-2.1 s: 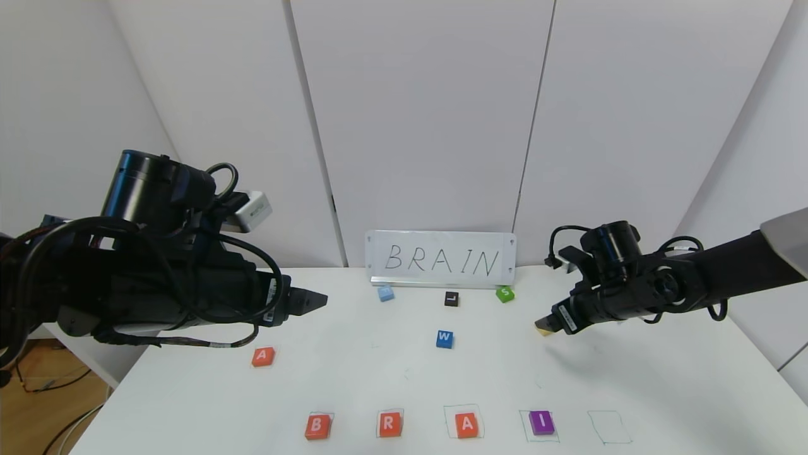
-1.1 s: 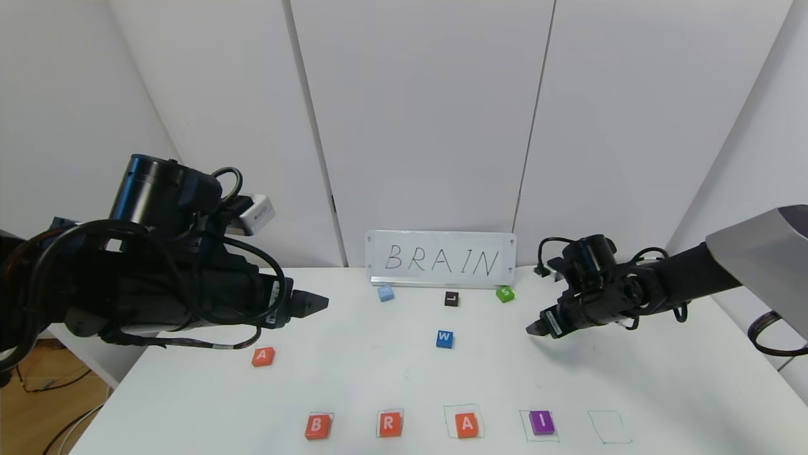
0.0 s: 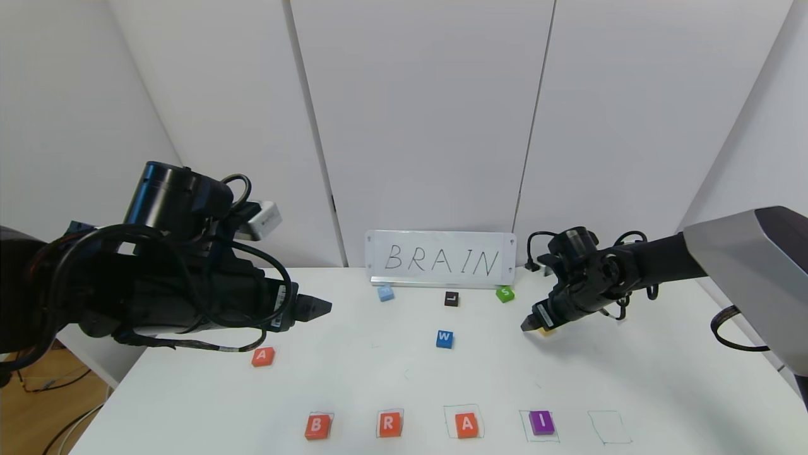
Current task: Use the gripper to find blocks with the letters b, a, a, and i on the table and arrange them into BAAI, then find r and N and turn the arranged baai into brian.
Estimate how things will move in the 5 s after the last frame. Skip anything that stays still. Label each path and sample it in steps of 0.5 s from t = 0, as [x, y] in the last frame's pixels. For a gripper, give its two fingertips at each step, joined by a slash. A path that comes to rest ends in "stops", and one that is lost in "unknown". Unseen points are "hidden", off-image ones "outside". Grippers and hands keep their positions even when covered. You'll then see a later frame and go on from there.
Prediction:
yellow N block: [544, 329] [544, 329] [544, 329] [545, 327] [558, 327] [581, 337] [602, 355] [623, 372] [629, 390] [627, 405] [624, 414]
robot's left gripper: [263, 298]/[327, 308] [264, 299]/[328, 310] [266, 300]/[329, 311] [266, 301]/[329, 311] [266, 300]/[329, 311] [266, 299]/[329, 310] [263, 298]/[327, 309] [264, 301]/[327, 314] [268, 307]/[331, 323] [276, 315]/[338, 336] [277, 317]/[339, 342]
robot's right gripper: [524, 331]/[562, 316] [529, 331]/[556, 321] [537, 328]/[548, 324] [538, 328]/[548, 324] [550, 329]/[561, 325] [576, 338]/[588, 332] [593, 342]/[603, 334] [622, 385]/[627, 370] [634, 408]/[634, 390] [632, 427]/[628, 407] [631, 436]/[625, 415]

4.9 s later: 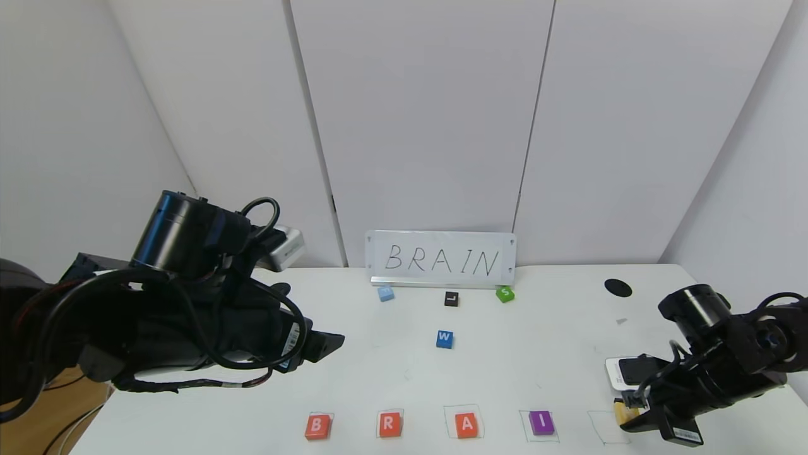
yellow N block: [626, 412] [618, 417] [610, 417] stops
robot's left gripper: [277, 316]/[339, 340] [278, 320]/[339, 347] [281, 324]/[342, 354] [282, 328]/[343, 359] [285, 331]/[345, 363] [286, 334]/[345, 366] [286, 334]/[346, 367] [286, 335]/[345, 367] [286, 334]/[346, 365] [288, 311]/[349, 337] [218, 317]/[287, 334]
robot's right gripper: [632, 434]/[626, 414] [623, 439]/[616, 418] [614, 438]/[607, 418] [611, 436]/[604, 417] [610, 438]/[603, 418] [612, 438]/[605, 418] [619, 453]/[602, 410] outside/[602, 399] [627, 449]/[611, 384] [627, 396]/[651, 354] [660, 340]/[714, 316]

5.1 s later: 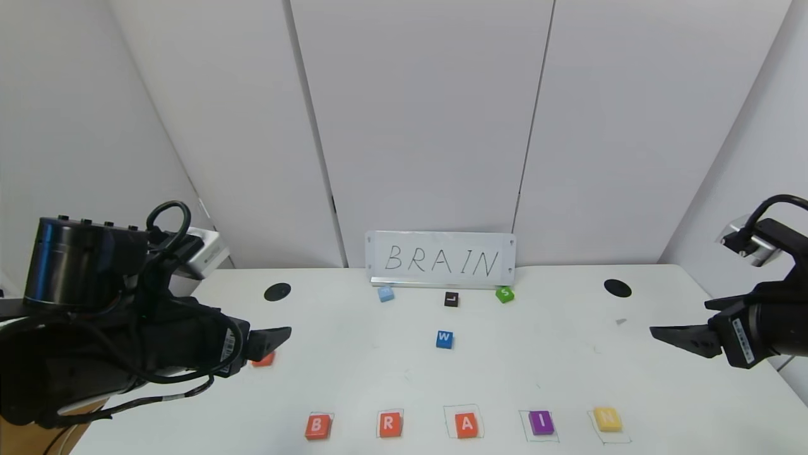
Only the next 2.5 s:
robot's left gripper: [215, 317]/[285, 333] [70, 310]/[170, 325] outside stops
robot's right gripper: [663, 338]/[717, 314] [801, 304]/outside outside stops

